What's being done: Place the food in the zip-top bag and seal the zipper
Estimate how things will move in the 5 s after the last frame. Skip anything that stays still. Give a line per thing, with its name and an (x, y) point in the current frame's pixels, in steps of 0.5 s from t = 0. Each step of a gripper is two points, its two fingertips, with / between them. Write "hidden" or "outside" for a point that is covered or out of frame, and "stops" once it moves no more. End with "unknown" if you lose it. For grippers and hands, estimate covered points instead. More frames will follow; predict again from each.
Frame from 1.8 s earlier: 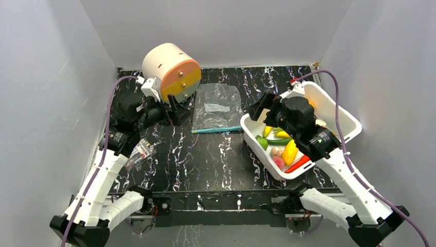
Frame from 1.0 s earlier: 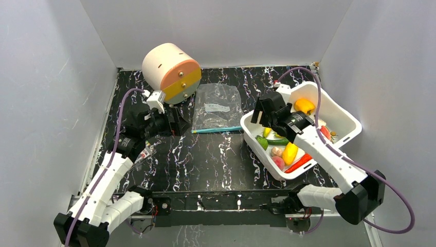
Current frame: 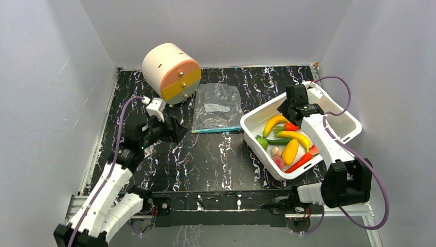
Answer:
robot's left gripper: (173, 125)/(187, 129) (195, 116)/(203, 124) (208, 124)/(211, 133) (209, 127)/(211, 137) (212, 127)/(212, 127) (210, 119)/(210, 119) (208, 112)/(208, 112) (208, 111)/(208, 111) (210, 112)/(210, 112) (209, 115)/(210, 116) (209, 112)/(219, 115)
robot's right gripper: (284, 111)/(291, 117) (276, 102)/(291, 113) (274, 97)/(290, 107) (274, 99)/(291, 108) (273, 106)/(290, 116) (267, 111)/(281, 120) (263, 102)/(271, 113) (230, 109)/(236, 115) (220, 106)/(224, 110) (219, 111)/(219, 111) (215, 113)/(215, 113)

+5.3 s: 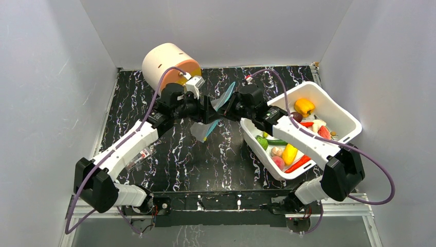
clear zip-top bag with blue zipper: (211, 113) (209, 112) (203, 117) (199, 121) (198, 121) (196, 121) (194, 125) stops
robot's left gripper: (210, 113)/(219, 116) (205, 111)/(205, 111) (184, 107)/(184, 107) (188, 122)/(188, 122) (187, 122)/(187, 122) (183, 121)/(183, 121) (182, 127)/(182, 127) stops
robot's right gripper: (215, 112)/(215, 112) (217, 114)/(217, 114) (217, 123)/(217, 123) (213, 125)/(222, 129) (221, 113)/(233, 114) (253, 101)/(269, 101) (285, 101)/(298, 105) (297, 105)/(308, 110) (291, 108)/(304, 116) (291, 113)/(302, 120) (292, 116)/(301, 121)

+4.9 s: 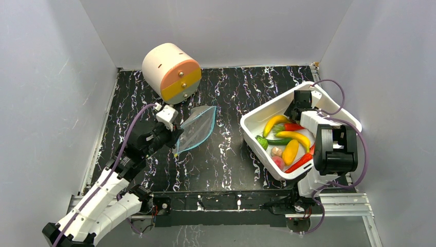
clear zip-top bag with blue zipper: (196, 128) (194, 128) (193, 128) (193, 129) (193, 130) (194, 131) (199, 135) (196, 133) (196, 133) (196, 136) (195, 141)
dark red plum: (295, 118) hidden hidden hidden (232, 113) (201, 128) (205, 132) (209, 134) (206, 133) (197, 132) (197, 136)
robot's right gripper: (292, 114)/(301, 120) (292, 113)/(301, 119) (290, 106)/(299, 111) (269, 100)/(279, 103) (220, 118)/(229, 119) (194, 132)/(204, 130) (206, 135)/(216, 134) (209, 137)/(221, 137) (204, 131)/(220, 129) (232, 103)/(250, 103) (273, 93)/(291, 98)

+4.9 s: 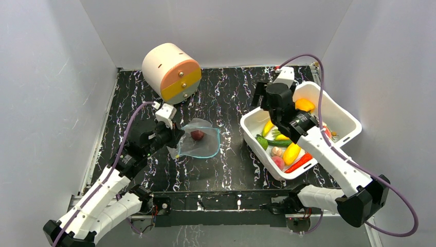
clear zip-top bag with blue zipper: (195, 140) (195, 144) (195, 145) (196, 145) (196, 145) (196, 145) (196, 145) (196, 145) (198, 145) (204, 144) (209, 143)
dark red plum: (197, 135) (197, 138) (197, 139) (197, 140) (198, 140) (198, 140) (197, 139) (197, 138) (198, 139) (207, 142) (211, 143)
yellow banana: (274, 123) (274, 123) (274, 123) (274, 123) (274, 123) (275, 123) (283, 115) (286, 110) (278, 108) (258, 111) (233, 120)
robot's left gripper: (184, 131)/(184, 131) (183, 135)/(183, 135) (185, 136)/(185, 136) (185, 136)/(185, 136) (185, 136)/(185, 136) (185, 136)/(185, 136) (185, 136)/(185, 136) (186, 136)/(186, 136) (187, 136)/(187, 136) (189, 136)/(189, 136) (196, 133)/(196, 133)
robot's right gripper: (256, 94)/(275, 96) (282, 96)/(296, 103) (290, 110)/(295, 117) (286, 113)/(288, 119) (281, 117)/(281, 124) (284, 116)/(284, 124) (286, 116)/(286, 121) (295, 97)/(296, 101) (289, 90)/(292, 93) (272, 93)/(275, 95) (245, 104)/(248, 103)

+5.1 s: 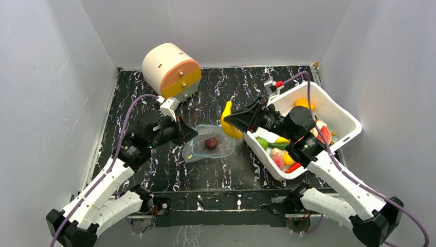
clear zip-top bag with blue zipper: (209, 143) (209, 143) (207, 143) (205, 145) (204, 147) (203, 146) (203, 148) stops
yellow banana: (229, 121) (211, 131) (208, 137) (205, 149) (205, 151) stops
robot's right gripper: (225, 117)/(226, 114) (203, 133)/(204, 129) (205, 138)/(207, 134) (201, 143)/(205, 135) (200, 140)/(206, 132) (208, 121)/(217, 118) (238, 107)/(248, 110) (273, 111)/(280, 117) (296, 116)/(301, 124) (298, 120)/(302, 129) (292, 125)/(295, 133)

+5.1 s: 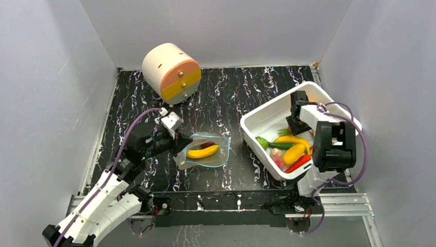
clear zip-top bag with blue zipper: (202, 150) (202, 150) (202, 150) (202, 148) (201, 141) (201, 129) (201, 127) (201, 136) (202, 140) stops
dark red plum: (208, 145) (208, 145) (208, 145) (208, 143) (207, 138) (206, 127) (200, 122) (201, 131) (202, 135) hidden hidden
yellow banana: (203, 152) (203, 152) (203, 152) (203, 150) (205, 146) (203, 134) (198, 127) (198, 136) (199, 140) stops
orange carrot with green top: (298, 128) (299, 124) (300, 119) (285, 115) (254, 122) (228, 130) (224, 139) (219, 148) (214, 145) (210, 141) (206, 139)
robot's left gripper: (192, 139)/(192, 139) (192, 139)/(192, 139) (192, 139)/(192, 139) (192, 137)/(192, 137) (193, 132)/(193, 132) (191, 112)/(191, 112) (192, 122)/(192, 122) (195, 129)/(195, 129) (198, 134)/(198, 134) (199, 137)/(199, 137) (199, 138)/(199, 138)
robot's right gripper: (292, 127)/(294, 133) (295, 122)/(297, 128) (296, 117)/(300, 124) (285, 108)/(289, 113) (246, 118)/(251, 120) (225, 141)/(230, 140) (220, 154)/(225, 154) (215, 156)/(220, 158) (208, 147)/(213, 151) (204, 140)/(209, 145) (201, 140)/(206, 147)

